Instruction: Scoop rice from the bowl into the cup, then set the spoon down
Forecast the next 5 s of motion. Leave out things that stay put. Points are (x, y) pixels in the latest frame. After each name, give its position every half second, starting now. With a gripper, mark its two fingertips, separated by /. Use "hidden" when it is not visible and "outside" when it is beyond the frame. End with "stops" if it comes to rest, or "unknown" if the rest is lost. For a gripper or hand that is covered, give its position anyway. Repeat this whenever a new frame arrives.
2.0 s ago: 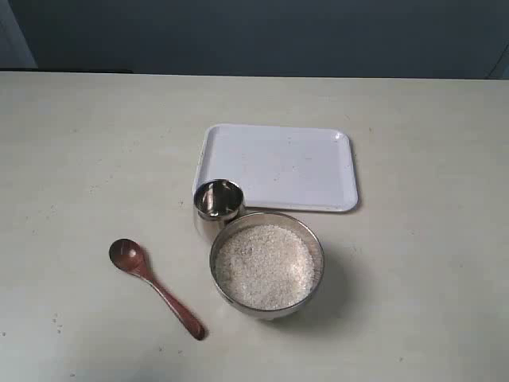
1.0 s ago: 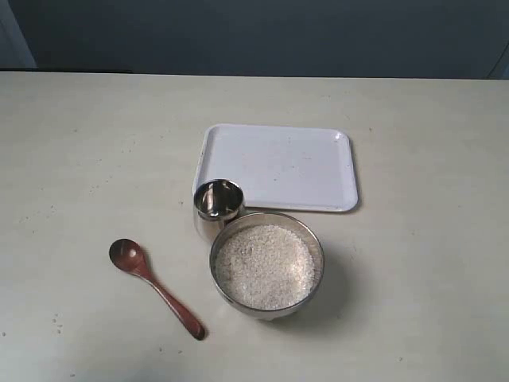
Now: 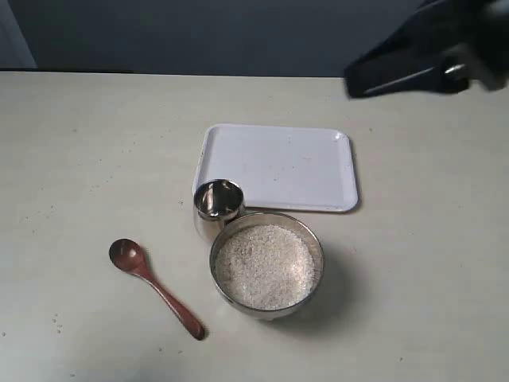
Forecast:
red-brown wooden spoon: (154, 286) (154, 286) (154, 286) (155, 287) (156, 290) (140, 284) (123, 216) (183, 126) (294, 193) (324, 236) (332, 251)
steel bowl of rice: (266, 266) (266, 266) (266, 266) (266, 266) (269, 265) (281, 260) stops
robot's right gripper: (332, 97)/(332, 97) (147, 290)/(147, 290) (131, 305)/(131, 305) (130, 343)/(159, 303) (171, 340)/(194, 302) (178, 332)/(186, 317) (175, 256)/(184, 238) (246, 158)/(253, 139) (367, 234)/(372, 214) (390, 278)/(396, 258) (417, 228)/(418, 208)

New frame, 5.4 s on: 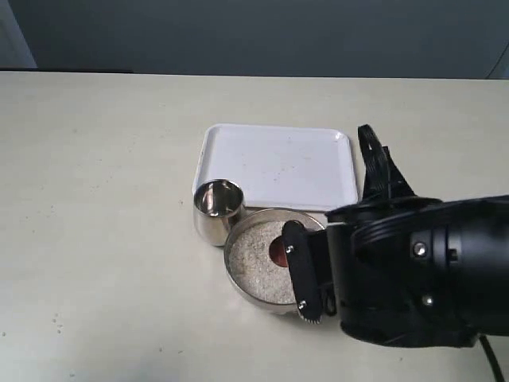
red-brown wooden spoon: (337, 264) hidden hidden hidden hidden hidden (310, 269) (313, 271) (317, 264) (309, 248) (302, 241)
robot's right gripper: (404, 246)/(399, 227) (383, 226)/(377, 208) (374, 228)/(368, 212) (374, 236)/(368, 218) (361, 255)/(355, 238) (362, 274)/(359, 255) (351, 296)/(355, 278) (353, 316)/(359, 298) (359, 305)/(366, 287) (351, 285)/(358, 267) (347, 278)/(354, 261)

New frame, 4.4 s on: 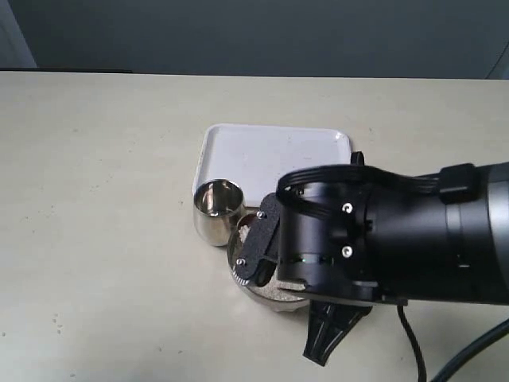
red-brown wooden spoon: (310, 250) (302, 242) (301, 237) (292, 241) (286, 234) (280, 224) (274, 216) (269, 207) (269, 198) (265, 192) (271, 196)
robot's right gripper: (353, 289)/(360, 271) (347, 280)/(353, 263) (342, 278)/(349, 261) (333, 286)/(341, 270) (323, 275)/(331, 259) (304, 253)/(311, 238) (303, 240)/(310, 226) (304, 232)/(310, 217) (310, 217)/(314, 202) (309, 204)/(312, 189) (311, 199)/(313, 183)

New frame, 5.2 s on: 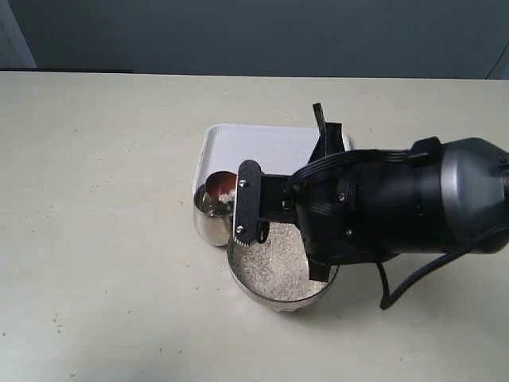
red-brown wooden spoon: (275, 199) (274, 197) (269, 189) (302, 145) (310, 121) (301, 135) (292, 155) (288, 162) (291, 156) (290, 159) (287, 167)
robot's right gripper: (321, 207)/(322, 191) (322, 200)/(323, 185) (315, 185)/(316, 170) (346, 159)/(350, 144) (345, 153)/(352, 141) (329, 173)/(337, 162) (320, 185)/(327, 175) (319, 190)/(325, 179) (323, 184)/(329, 173) (324, 181)/(330, 170) (324, 180)/(332, 165)

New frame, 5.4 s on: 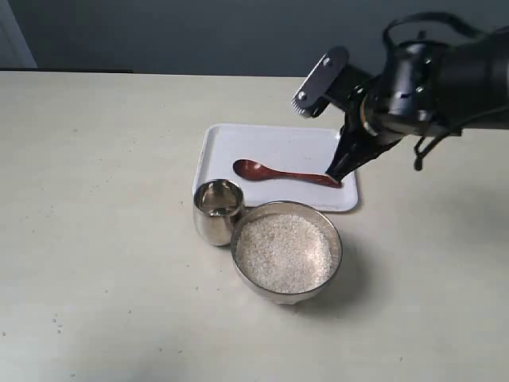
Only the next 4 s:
robot's right gripper: (361, 137)/(373, 123) (507, 89)/(507, 89) outside outside outside outside outside stops

